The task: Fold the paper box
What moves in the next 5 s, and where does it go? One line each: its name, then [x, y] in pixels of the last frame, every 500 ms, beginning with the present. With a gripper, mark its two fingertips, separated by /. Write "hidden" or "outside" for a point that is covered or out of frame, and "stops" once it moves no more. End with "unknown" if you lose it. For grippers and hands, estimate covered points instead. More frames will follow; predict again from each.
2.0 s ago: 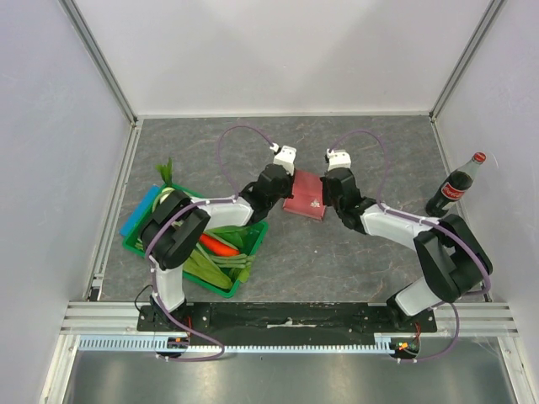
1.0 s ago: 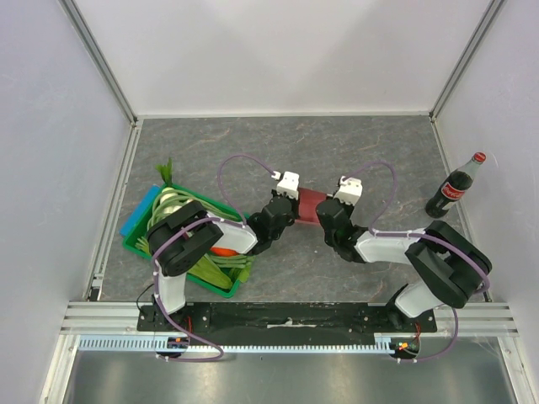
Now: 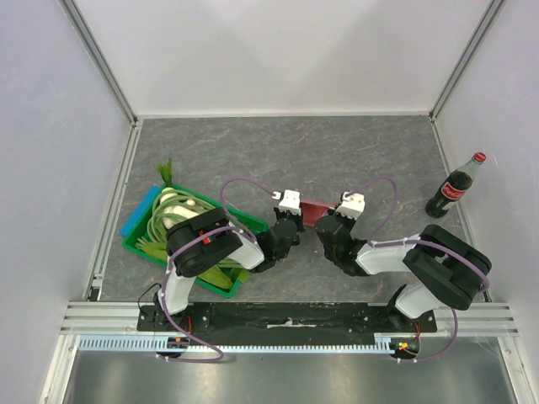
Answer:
robot's left gripper: [300, 204]/[300, 204] [296, 205]/[296, 205] [295, 206]/[295, 206] [294, 208]/[294, 208] [284, 224]/[297, 230] [316, 222]/[317, 223] [315, 215]/[315, 215] [309, 216]/[314, 218] [287, 207]/[295, 208] [287, 216]/[293, 217] [289, 215]/[293, 215]
robot's right gripper: [337, 210]/[337, 210] [329, 224]/[353, 228] [325, 197]/[347, 207] [314, 204]/[336, 212] [313, 208]/[335, 214] [317, 212]/[338, 217] [326, 213]/[343, 218] [331, 207]/[345, 209] [330, 217]/[341, 219] [331, 214]/[335, 215] [333, 209]/[341, 210]

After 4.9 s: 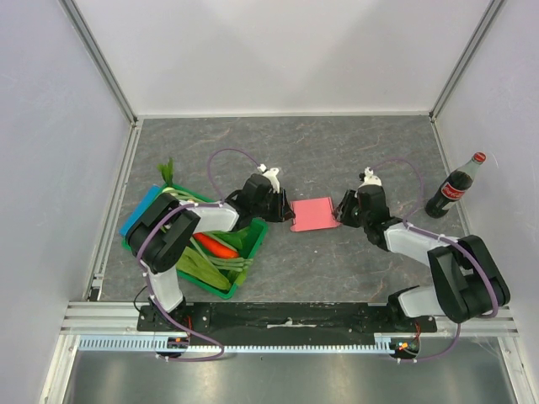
pink paper box: [313, 214] [313, 214] [318, 208] [318, 207] [300, 190] [294, 197] [292, 202] hidden [309, 222] stops
robot's left gripper: [289, 215]/[293, 215] [287, 214]/[294, 215] [286, 207]/[303, 205] [301, 211]/[308, 207] [288, 196]/[291, 192] [280, 203]/[282, 198] [280, 207]/[282, 199] [267, 197]/[276, 188] [272, 197]/[283, 201] [289, 192]/[293, 199] [291, 199]/[294, 205]
robot's right gripper: [333, 212]/[340, 213] [331, 209]/[333, 209] [338, 205]/[338, 206] [337, 205]/[338, 205] [308, 204]/[330, 196] [295, 219]/[313, 197] [302, 210]/[308, 200] [307, 221]/[312, 215] [313, 229]/[318, 224] stops

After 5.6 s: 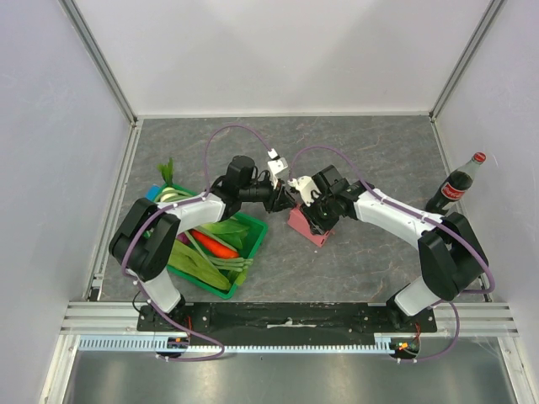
robot's right gripper: [312, 232]/[317, 227] [313, 232]/[317, 227] [313, 231]/[318, 227] [315, 232]/[319, 228] [314, 232]/[319, 228] [313, 232]/[318, 227] [308, 228]/[319, 217] [322, 220]/[337, 213] [332, 231]/[340, 228] [333, 225]/[333, 225] [331, 225]/[331, 225]

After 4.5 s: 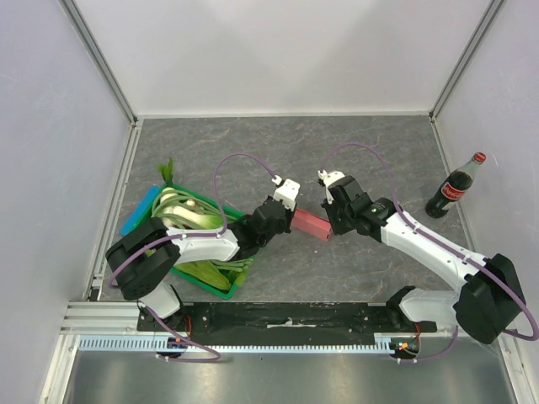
robot's right gripper: [333, 225]/[333, 225] [331, 225]/[331, 225] [328, 223]/[328, 223] [326, 224]/[326, 224] [325, 225]/[330, 225] [330, 224]/[330, 224] [321, 226]/[321, 226] [318, 224]/[318, 224] [324, 225]/[324, 225] [330, 229]/[330, 229] [328, 234]/[328, 234]

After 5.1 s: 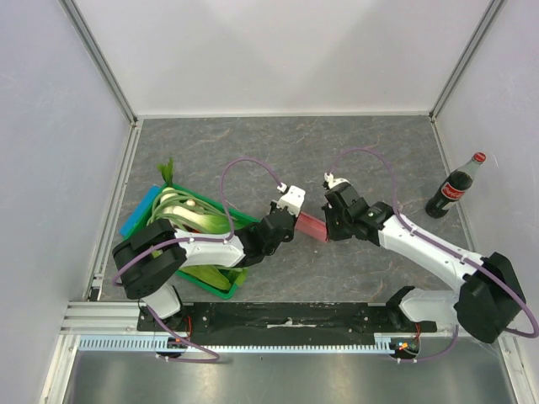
pink paper box: [310, 226] [314, 226] [313, 226] [313, 226] [313, 225] [311, 228] [308, 235] [309, 236] [310, 237] [313, 237] [319, 234]
robot's left gripper: [293, 212]/[293, 212] [293, 212]/[293, 212] [294, 212]/[294, 212] [294, 211]/[294, 211] [294, 212]/[294, 212] [294, 213]/[294, 213] [280, 234]/[291, 239] [279, 246]/[287, 250] [290, 252]/[290, 252] [294, 245]/[294, 245] [303, 246]/[303, 246]
robot's right gripper: [328, 234]/[328, 234] [323, 217]/[346, 224] [329, 204]/[337, 206] [319, 208]/[319, 208] [319, 206]/[319, 206] [321, 213]/[321, 213] [323, 220]/[323, 220] [314, 206]/[331, 206] [314, 211]/[316, 210] [315, 217]/[315, 217] [305, 216]/[305, 216]

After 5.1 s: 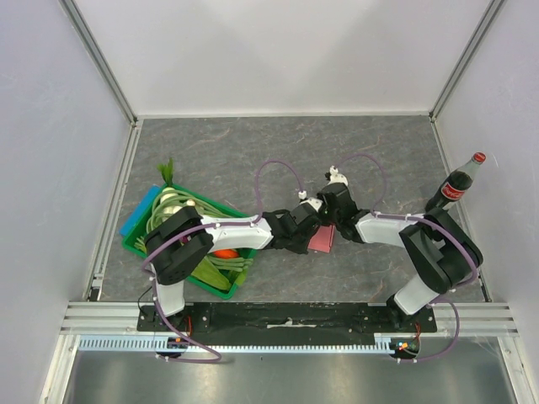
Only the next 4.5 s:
pink paper box: [322, 233] [313, 239] [317, 242] [322, 245] [322, 246] [318, 243] [315, 242] stops
robot's left gripper: [304, 246]/[304, 246] [289, 245]/[292, 247] [295, 255]/[295, 255] [292, 258]/[294, 259] [298, 260]/[298, 260] [301, 260]/[301, 260] [300, 261]/[300, 261] [285, 246]/[286, 247] [288, 232]/[288, 232] [291, 228]/[291, 228]
robot's right gripper: [307, 216]/[307, 216] [316, 222]/[320, 222] [326, 230]/[327, 230] [339, 240]/[345, 240] [345, 258]/[345, 258] [333, 263]/[333, 263] [328, 250]/[328, 250] [337, 238]/[337, 238] [325, 226]/[325, 226] [316, 224]/[316, 224]

